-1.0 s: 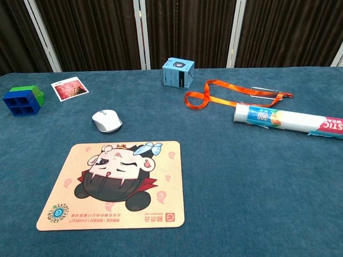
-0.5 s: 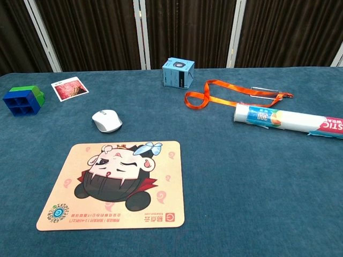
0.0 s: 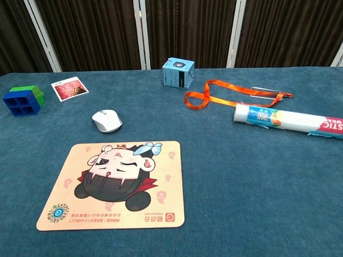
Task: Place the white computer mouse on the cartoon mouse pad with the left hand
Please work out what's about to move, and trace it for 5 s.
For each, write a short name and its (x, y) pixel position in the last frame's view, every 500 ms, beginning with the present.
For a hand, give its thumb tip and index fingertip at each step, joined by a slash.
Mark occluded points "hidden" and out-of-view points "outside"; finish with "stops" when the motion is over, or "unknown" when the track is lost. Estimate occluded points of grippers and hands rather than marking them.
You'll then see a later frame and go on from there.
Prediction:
white computer mouse: (107, 121) (107, 121) (107, 121) (107, 121) (107, 121) (107, 121) (111, 122) (123, 129) (127, 156) (125, 168) (130, 171)
left robot hand: outside outside (33, 98)/(73, 61) (76, 113)/(108, 90) (87, 121)/(113, 102) (94, 126)/(116, 111) (99, 128)/(120, 114) (109, 135)/(135, 123) (110, 161)/(141, 151) (108, 171)/(140, 162) (112, 170)/(162, 153)

